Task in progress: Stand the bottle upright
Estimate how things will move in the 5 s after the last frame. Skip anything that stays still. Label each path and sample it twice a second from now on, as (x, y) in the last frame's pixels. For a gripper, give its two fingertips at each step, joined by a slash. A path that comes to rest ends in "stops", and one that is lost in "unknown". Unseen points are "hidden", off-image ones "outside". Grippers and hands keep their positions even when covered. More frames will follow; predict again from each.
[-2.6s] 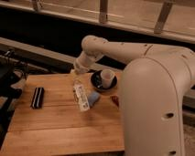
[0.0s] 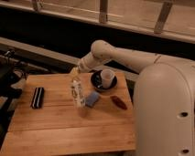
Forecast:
clear plastic bottle with white label: (78, 92) (77, 90) (75, 88) (74, 86) (73, 84) (72, 82) (71, 83) (71, 83) (70, 84) stops
robot's right gripper: (72, 77)/(73, 76) (69, 75)/(70, 74) (65, 69)/(65, 69) (65, 70)/(66, 70) (65, 70)/(65, 69) (65, 70)/(65, 69) (62, 70)/(62, 70) stops

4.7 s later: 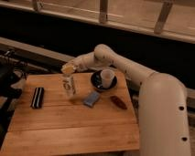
clear plastic bottle with white label: (69, 85) (69, 85) (69, 86) (70, 84) (70, 83) (71, 83) stops
robot's right gripper: (63, 70)/(63, 70) (63, 70)/(63, 70) (63, 71)/(63, 71) (63, 72)/(63, 71) (64, 72)/(64, 71) (65, 72)/(65, 71) (65, 72)/(65, 71) (65, 71)/(65, 70) (65, 71)/(65, 70) (64, 74)/(66, 68) (66, 80)/(69, 64)

